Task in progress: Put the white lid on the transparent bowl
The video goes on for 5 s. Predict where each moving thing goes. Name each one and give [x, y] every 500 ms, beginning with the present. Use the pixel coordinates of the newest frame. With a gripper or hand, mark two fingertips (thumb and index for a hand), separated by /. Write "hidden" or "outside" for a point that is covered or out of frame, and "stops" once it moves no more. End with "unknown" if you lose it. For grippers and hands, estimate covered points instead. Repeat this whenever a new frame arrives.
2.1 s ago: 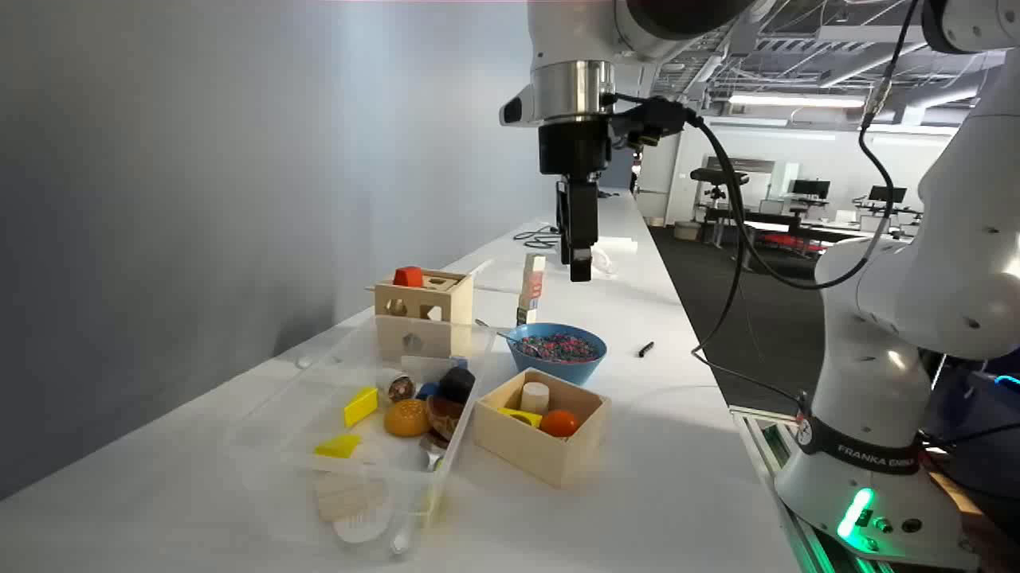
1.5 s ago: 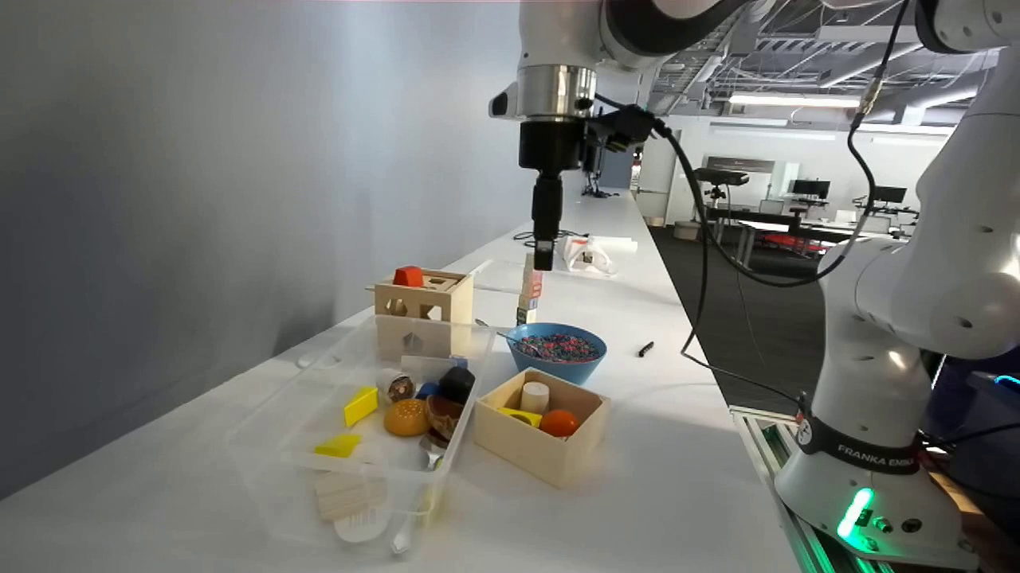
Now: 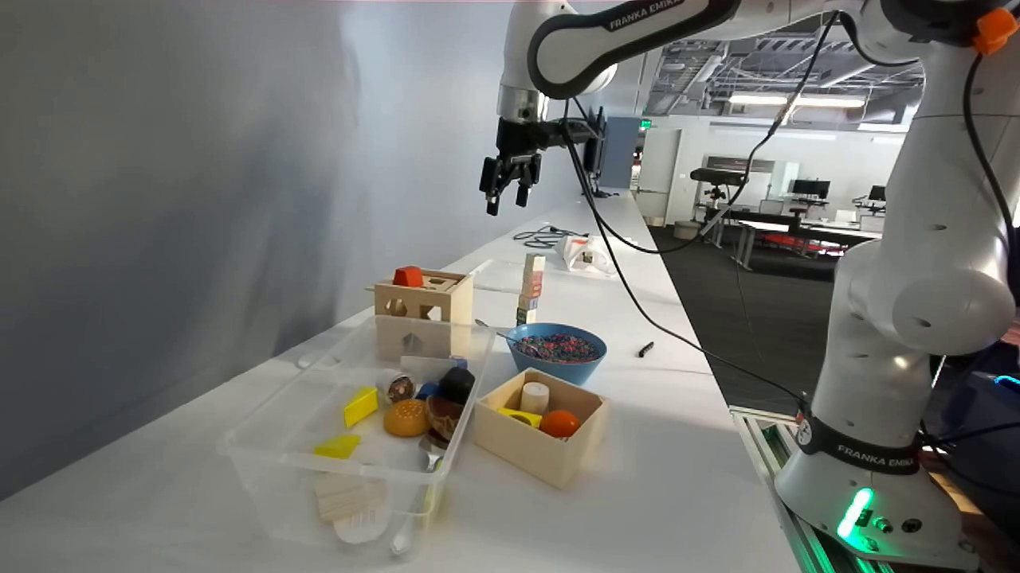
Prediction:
gripper: [520, 205]/[493, 213] [519, 211]/[497, 216] [528, 217]/[518, 222] [526, 219]/[516, 224] [536, 242]/[532, 250] [532, 253]/[529, 263] [527, 262]/[524, 272] [522, 277]/[516, 286] [511, 274]/[503, 284] [498, 275]/[488, 283] [492, 284]/[482, 292]

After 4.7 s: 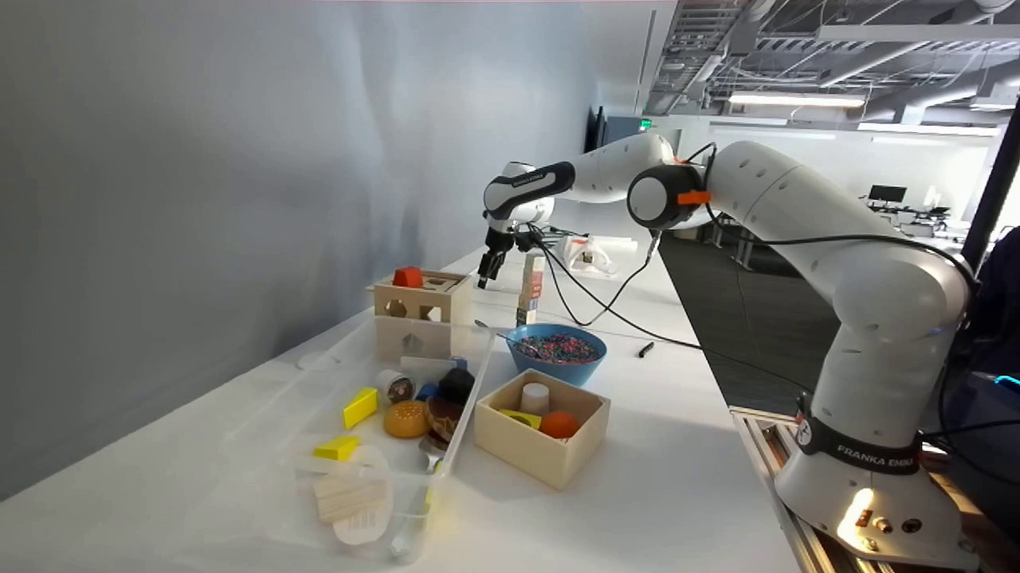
white plastic lid: [477, 307] [477, 307] [477, 306] [480, 287] [489, 262] [494, 238] [494, 219] [492, 203] [481, 192] [462, 176] [453, 167]
human hand: outside outside outside outside [961, 223]/[950, 232] [948, 198]/[936, 208] [948, 171]/[935, 182] [963, 159]/[948, 172] outside [936, 185]/[921, 196] [942, 194]/[927, 205]
gripper: [493, 279]/[483, 287] [490, 284]/[482, 291] [485, 285]/[483, 287] [482, 278]/[481, 278] [486, 237]/[485, 238] [491, 213]/[491, 212] [491, 184]/[491, 183] [497, 167]/[498, 166] [498, 151]/[499, 149] [489, 131]/[491, 129] [490, 125]/[492, 123]

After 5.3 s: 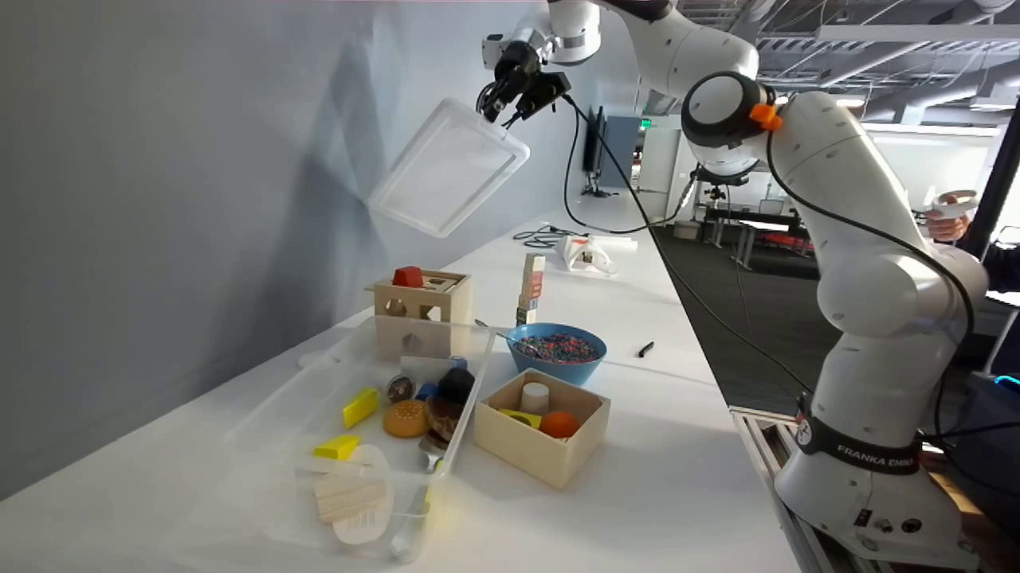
white plastic lid: [448, 167] [436, 133] [430, 109] [429, 114] [428, 119] [383, 134] [328, 140] [352, 131] [394, 140] [406, 132] [438, 142]
human hand: [948, 204]/[932, 215] [974, 197]/[963, 207] outside outside outside outside outside outside outside outside outside
gripper: [487, 124]/[489, 123] [516, 87]/[520, 85] [537, 40]/[542, 38] [565, 29]/[571, 27] [562, 35]/[567, 32] [539, 22]/[546, 18] [482, 1]/outside [457, 31]/[464, 28] [461, 75]/[466, 74] [455, 69]/[459, 67] [454, 64]/[457, 63]

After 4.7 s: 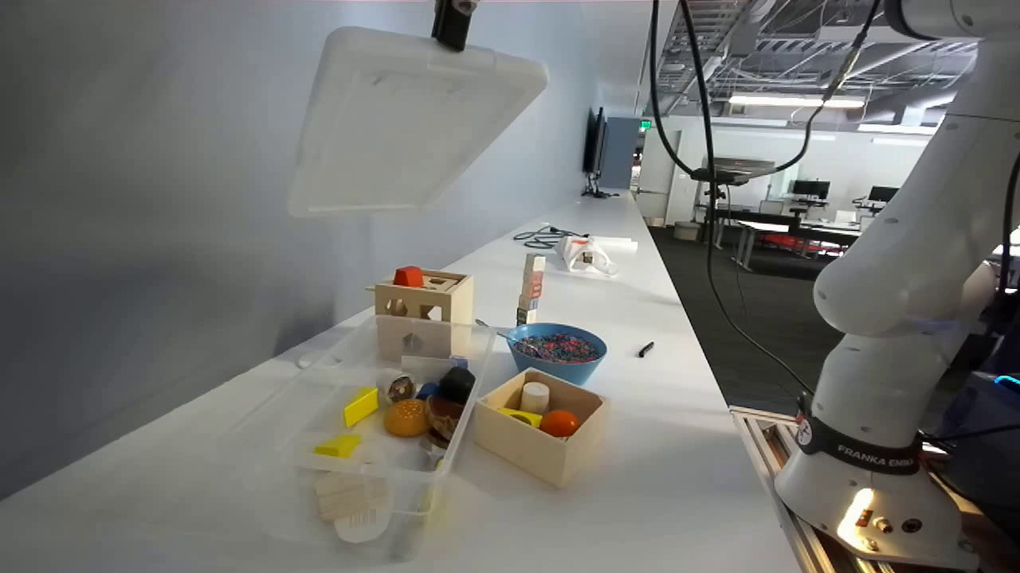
white plastic lid: [408, 121] [465, 161] [498, 189] [512, 198] [530, 202] [501, 239] [462, 270] [433, 294] [405, 318] [378, 341] [365, 348]
gripper: [445, 50]/[449, 48] [470, 118]/[471, 119] [486, 188]/[486, 191] [487, 194]/[487, 197] [513, 207]/[513, 212] [471, 251]/[470, 257] [420, 287]/[419, 293] [396, 318]/[394, 324] [348, 353]/[345, 361] [325, 373]/[321, 381] [306, 382]/[302, 390]

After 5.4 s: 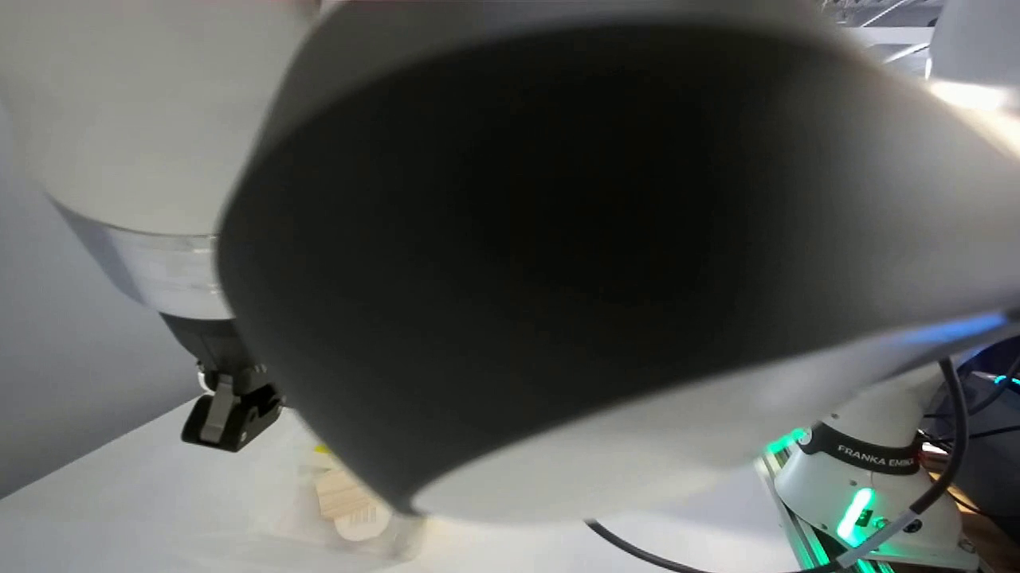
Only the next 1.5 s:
white plastic lid: [354, 353] [351, 371] [357, 387] [357, 387]
gripper: [289, 386]/[285, 394] [284, 367]/[260, 419] [309, 281]/[256, 376] [406, 177]/[358, 240]

